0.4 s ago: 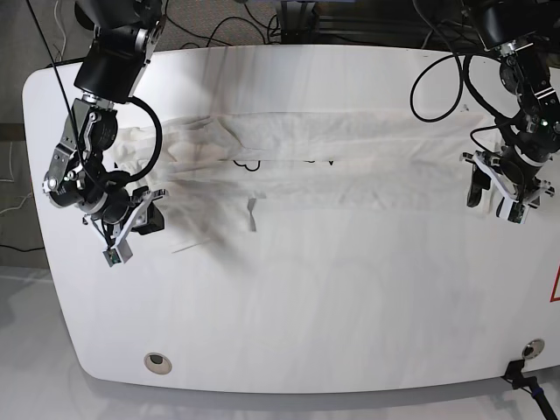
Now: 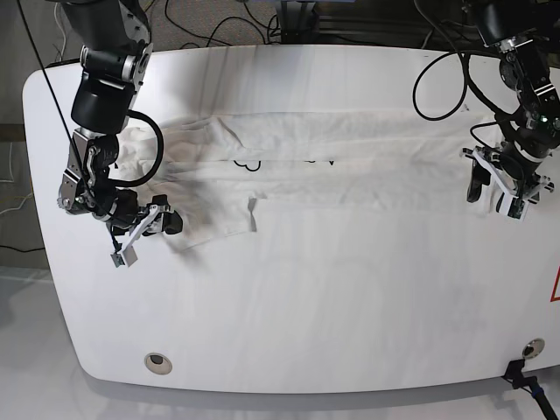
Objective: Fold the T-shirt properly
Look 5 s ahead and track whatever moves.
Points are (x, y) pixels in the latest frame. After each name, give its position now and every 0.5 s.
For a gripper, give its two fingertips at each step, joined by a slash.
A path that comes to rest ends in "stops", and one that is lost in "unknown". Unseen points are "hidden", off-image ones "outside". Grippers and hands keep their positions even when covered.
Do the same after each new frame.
white T-shirt: (295, 166) (295, 166) (295, 166) (295, 166) (294, 163) (296, 156) (292, 152) (291, 151) (291, 151) (311, 155) (309, 153)
robot's left gripper: (496, 213)/(471, 204) (493, 211)/(469, 202) (493, 210)/(469, 202) (491, 206)/(467, 198) (491, 204)/(467, 197) (491, 205)/(467, 197) (491, 205)/(467, 197) (492, 209)/(468, 202) (491, 207)/(467, 200) (491, 206)/(467, 199) (490, 202)/(467, 194)
robot's right gripper: (176, 239)/(155, 240) (175, 239)/(156, 237) (194, 235)/(177, 234) (184, 218)/(183, 219) (175, 206)/(174, 206) (189, 153)/(188, 154) (195, 125)/(173, 132) (199, 143)/(174, 159) (191, 152)/(191, 152) (192, 138)/(192, 138) (202, 147)/(202, 147)

